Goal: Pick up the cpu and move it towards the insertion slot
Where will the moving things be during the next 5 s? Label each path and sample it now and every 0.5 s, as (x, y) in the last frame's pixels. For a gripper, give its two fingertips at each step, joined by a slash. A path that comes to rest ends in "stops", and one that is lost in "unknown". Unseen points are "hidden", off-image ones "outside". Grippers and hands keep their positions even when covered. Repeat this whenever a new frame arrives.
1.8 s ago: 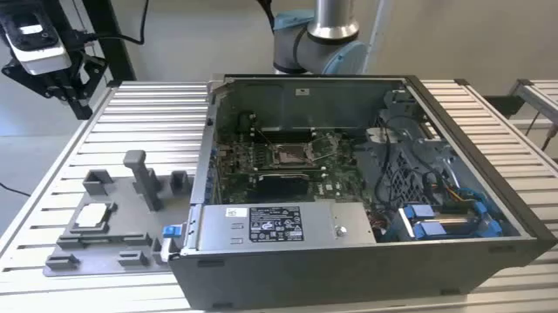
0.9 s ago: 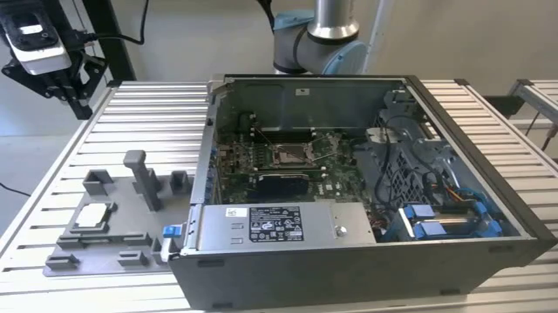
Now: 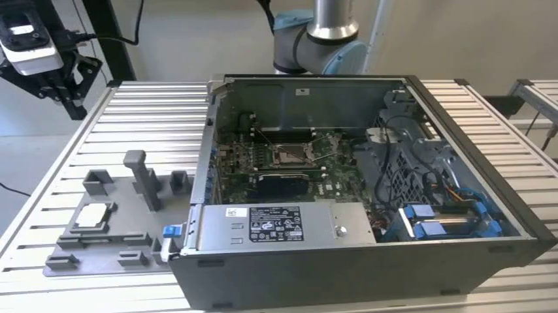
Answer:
gripper: (78, 112)/(78, 112) (67, 116)/(67, 116) (63, 124)/(63, 124) (59, 129)/(59, 129) (59, 129)/(59, 129) (86, 123)/(21, 123) (86, 123)/(21, 123) (86, 123)/(21, 123) (86, 124)/(21, 123) (87, 128)/(23, 128) (89, 132)/(26, 132)

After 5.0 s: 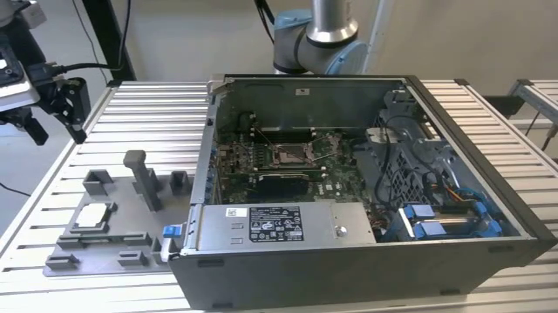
gripper: (89, 132)/(26, 132) (90, 135)/(28, 135) (92, 138)/(30, 138) (93, 140)/(32, 141) (94, 143)/(33, 143) (95, 146)/(35, 146) (96, 148)/(36, 149) (97, 151)/(38, 152) (98, 154)/(40, 155) (99, 156)/(42, 157) (100, 159)/(43, 160)

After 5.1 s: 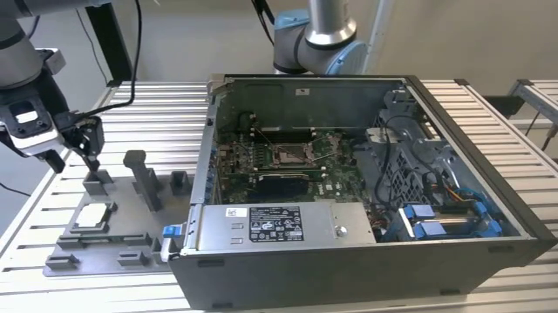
gripper: (100, 160)/(43, 161) (102, 163)/(46, 164) (103, 166)/(48, 167) (103, 172)/(48, 173) (104, 178)/(49, 179) (105, 182)/(51, 183) (105, 185)/(51, 186) (106, 189)/(52, 190) (107, 193)/(54, 194) (107, 196)/(55, 197) (107, 199)/(54, 200)

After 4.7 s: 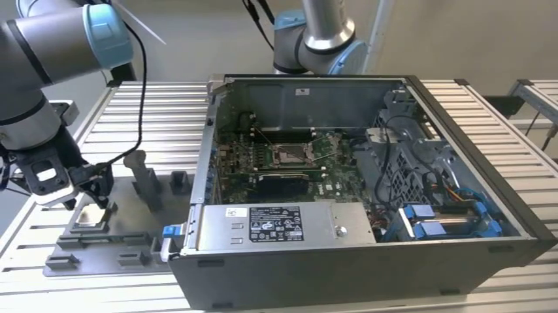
gripper: (107, 197)/(55, 198) (107, 200)/(55, 201) (107, 202)/(55, 203) (107, 203)/(55, 204) (108, 204)/(56, 205) (109, 205)/(57, 206) (109, 206)/(58, 207) (109, 207)/(58, 208) (110, 207)/(59, 208) (110, 207)/(59, 208) (94, 210)/(78, 210)

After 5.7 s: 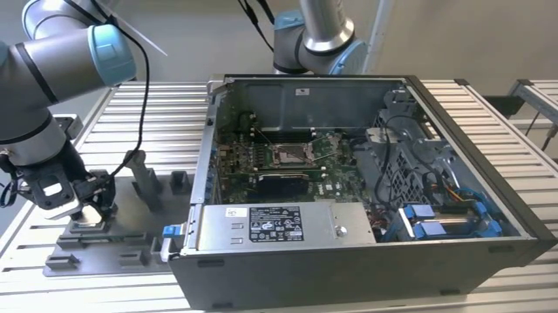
silver square CPU: (92, 214) (88, 211) (84, 206) (79, 201) (75, 195) (70, 189) (68, 186) (66, 184) (64, 182) (60, 177) (56, 172)
gripper: (87, 211)/(87, 211) (86, 209)/(86, 209) (82, 203)/(82, 203) (78, 198)/(78, 198) (75, 193)/(75, 193) (70, 186)/(70, 186) (68, 183)/(68, 183) (68, 182)/(68, 182) (65, 179)/(65, 179) (62, 174)/(62, 174) (58, 168)/(58, 168)

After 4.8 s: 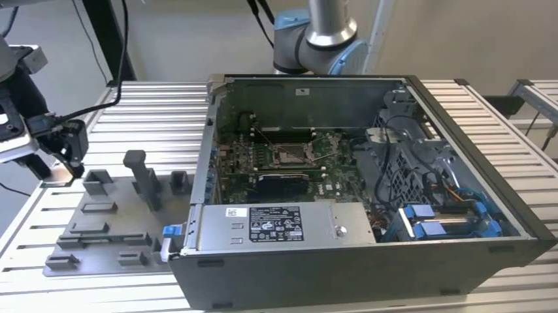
silver square CPU: (58, 175) (52, 167) (46, 160) (39, 152) (32, 143) (25, 134) (21, 129) (19, 126) (18, 124) (16, 121) (15, 119)
gripper: (60, 171)/(60, 171) (55, 164)/(55, 164) (50, 156)/(50, 156) (44, 148)/(44, 148) (38, 139)/(38, 139) (32, 131)/(32, 131) (26, 122)/(26, 122) (23, 117)/(23, 117) stops

